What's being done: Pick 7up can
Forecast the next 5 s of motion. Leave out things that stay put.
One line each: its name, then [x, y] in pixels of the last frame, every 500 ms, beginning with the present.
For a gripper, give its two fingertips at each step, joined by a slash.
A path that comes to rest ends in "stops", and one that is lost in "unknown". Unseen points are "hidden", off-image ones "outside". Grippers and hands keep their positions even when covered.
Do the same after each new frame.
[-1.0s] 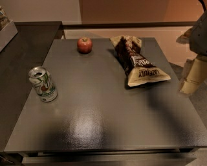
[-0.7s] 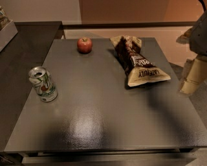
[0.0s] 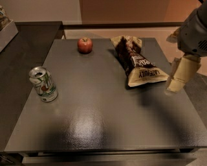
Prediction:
7up can: [43, 84] [43, 84] [43, 84] [43, 84] [43, 84] [43, 84] [43, 84] [43, 84] [43, 84] [43, 83] [43, 80]
robot gripper: [170, 93]/[168, 39] [144, 89]/[146, 38] [122, 89]/[124, 40] [102, 90]/[103, 42] [84, 94]/[84, 46] [70, 98]/[70, 51] [59, 102]/[58, 56] [52, 102]/[50, 57] [47, 101]/[45, 58] [43, 94]/[43, 63] [40, 86]/[41, 70]

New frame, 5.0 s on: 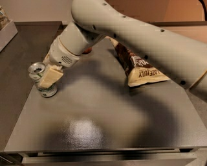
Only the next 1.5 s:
7up can: [43, 80] [46, 70] [50, 56] [53, 46]
robot gripper: [40, 86]/[41, 70] [44, 76]/[44, 60] [48, 62]/[49, 46] [51, 52]/[51, 35]

